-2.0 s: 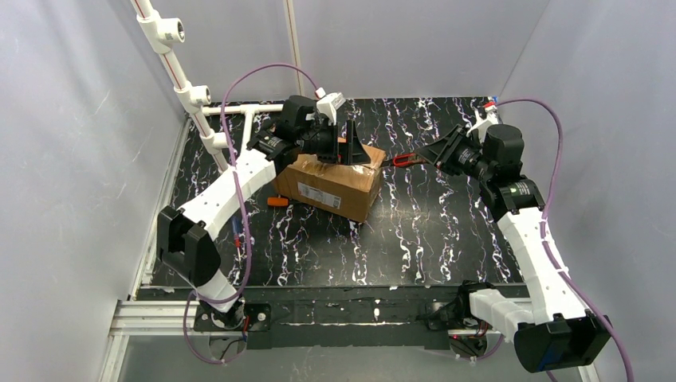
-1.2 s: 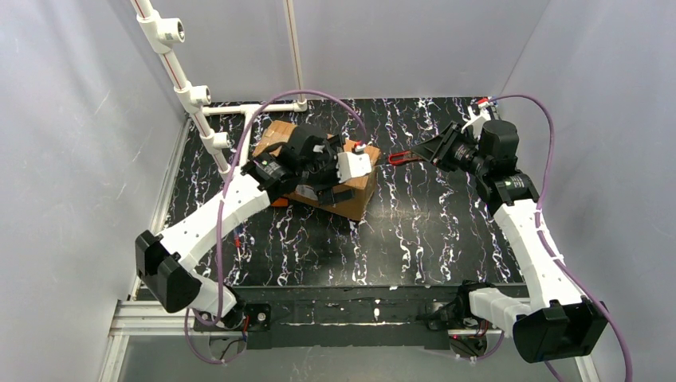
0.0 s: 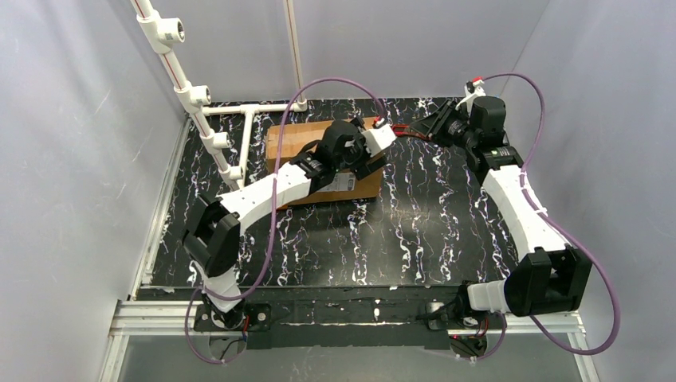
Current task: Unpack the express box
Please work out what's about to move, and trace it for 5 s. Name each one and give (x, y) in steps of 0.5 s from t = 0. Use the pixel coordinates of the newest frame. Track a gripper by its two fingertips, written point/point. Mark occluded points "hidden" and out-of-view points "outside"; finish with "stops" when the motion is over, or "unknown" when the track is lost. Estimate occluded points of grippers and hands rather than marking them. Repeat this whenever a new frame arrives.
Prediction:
left gripper: (386, 160)/(362, 122) (375, 176)/(349, 134) stops

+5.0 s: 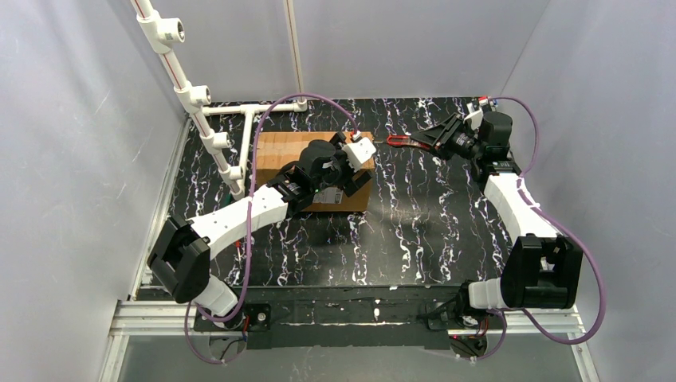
red utility knife: (407, 142) (407, 141) (407, 139) (406, 144) (406, 150) (400, 161) (393, 174) (396, 170) (402, 163) (391, 155) (370, 147)
left gripper: (372, 176)/(344, 135) (372, 176)/(344, 135) (372, 176)/(344, 135) (372, 175)/(344, 136) (373, 173)/(343, 136) (373, 171)/(343, 135) (373, 169)/(342, 134) (373, 167)/(352, 142) (374, 164)/(364, 152) (372, 154)/(367, 149) (369, 141)/(365, 137)
right gripper: (411, 136)/(414, 142) (411, 135)/(415, 141) (412, 133)/(415, 140) (411, 138)/(414, 146) (410, 144)/(412, 152) (402, 157)/(405, 163) (393, 170)/(396, 176) (395, 168)/(398, 173) (400, 161)/(404, 165) (390, 153)/(393, 157) (370, 144)/(373, 149)

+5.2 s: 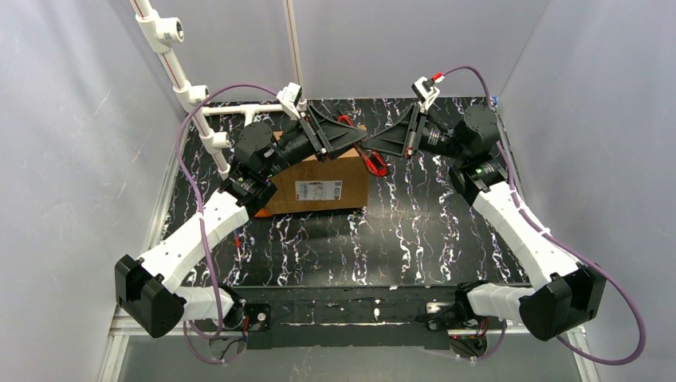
red utility knife: (361, 144) (352, 128) (332, 103) (319, 91) (313, 91) (311, 91) (342, 85) (395, 85) (426, 106) (417, 119) (406, 125)
left gripper: (368, 135)/(364, 132) (358, 127)/(355, 123) (338, 101)/(333, 97) (326, 89)/(320, 85) (321, 89)/(315, 85) (319, 88)/(314, 84) (326, 103)/(321, 98) (339, 134)/(331, 122) (352, 168)/(337, 141) (355, 183)/(332, 144) (352, 189)/(330, 152)
right gripper: (362, 140)/(364, 146) (355, 130)/(358, 135) (343, 117)/(345, 123) (331, 105)/(330, 110) (330, 88)/(327, 94) (327, 83)/(325, 89) (353, 78)/(351, 85) (402, 79)/(401, 86) (432, 99)/(435, 105) (425, 111)/(429, 118) (414, 117)/(417, 124)

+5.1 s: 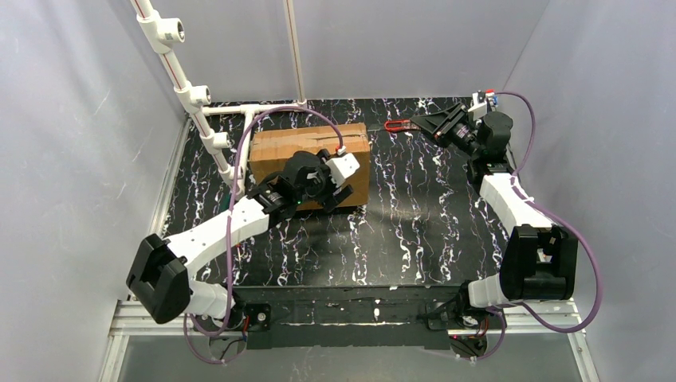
red utility knife: (404, 126) (403, 128) (402, 129) (407, 130) (413, 132) (408, 137) (400, 144) (402, 142) (402, 142) (401, 142) (398, 145)
left gripper: (352, 190)/(330, 153) (352, 172)/(326, 133) (350, 170)/(324, 126) (346, 175)/(325, 139) (342, 173)/(328, 150) stops
right gripper: (412, 118)/(415, 126) (411, 120)/(414, 128) (410, 121)/(413, 129) (415, 123)/(418, 130) (422, 126)/(425, 132) (417, 130)/(420, 137) (407, 137)/(410, 144) (410, 135)/(413, 141) (411, 134)/(414, 141) (409, 134)/(412, 141) (404, 138)/(407, 145)

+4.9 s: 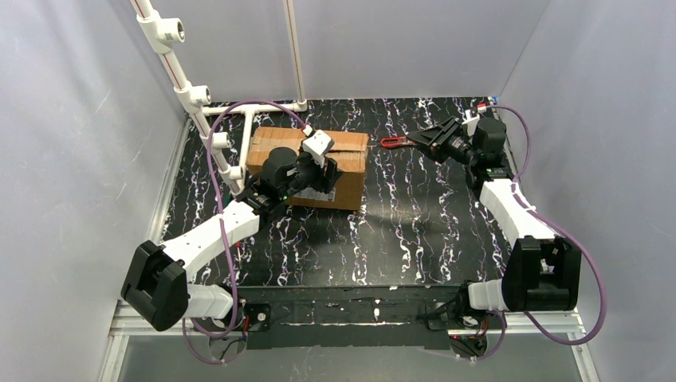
red utility knife: (399, 141) (393, 154) (387, 167) (391, 163) (399, 154) (393, 144) (374, 135) (366, 123) (361, 126) (355, 121) (340, 111)
left gripper: (341, 173)/(327, 155) (342, 170)/(328, 152) (342, 166)/(328, 149) (348, 167)/(337, 154) (354, 169)/(348, 160) (363, 160)/(358, 154) (372, 139)/(368, 133) (364, 121)/(360, 117) (363, 115)/(357, 111) (357, 111)/(352, 107) (342, 106)/(337, 102)
right gripper: (407, 134)/(410, 141) (397, 148)/(400, 155) (387, 162)/(390, 168) (390, 159)/(393, 164) (398, 149)/(401, 155) (393, 140)/(396, 146) (374, 132)/(377, 137) (368, 123)/(371, 128) (361, 128)/(363, 133) (354, 127)/(356, 133) (340, 126)/(342, 131)

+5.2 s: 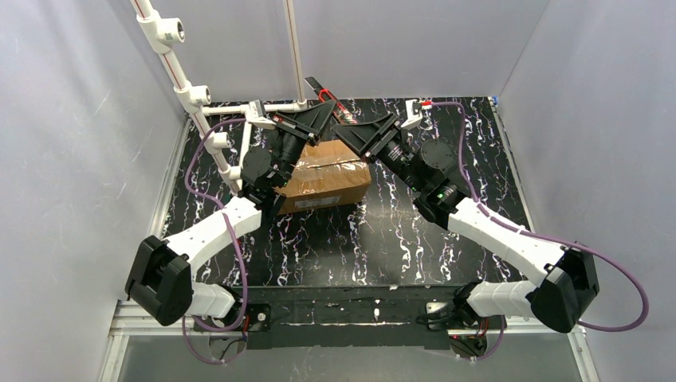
red utility knife: (334, 107) (356, 99) (383, 92) (404, 121) (407, 159) (403, 160) (400, 158) (397, 156) stops
left gripper: (336, 103)/(331, 100) (338, 117)/(332, 114) (341, 135)/(336, 130) (352, 169)/(341, 151) (363, 200)/(343, 164) (357, 197)/(336, 160) (350, 193)/(328, 154) (343, 189)/(320, 149) (338, 186)/(315, 146) stops
right gripper: (335, 126)/(336, 131) (358, 113)/(359, 119) (388, 101)/(388, 108) (408, 128)/(410, 134) (411, 164)/(414, 169) (408, 164)/(411, 169) (404, 162)/(407, 167) (401, 160)/(404, 166) stops

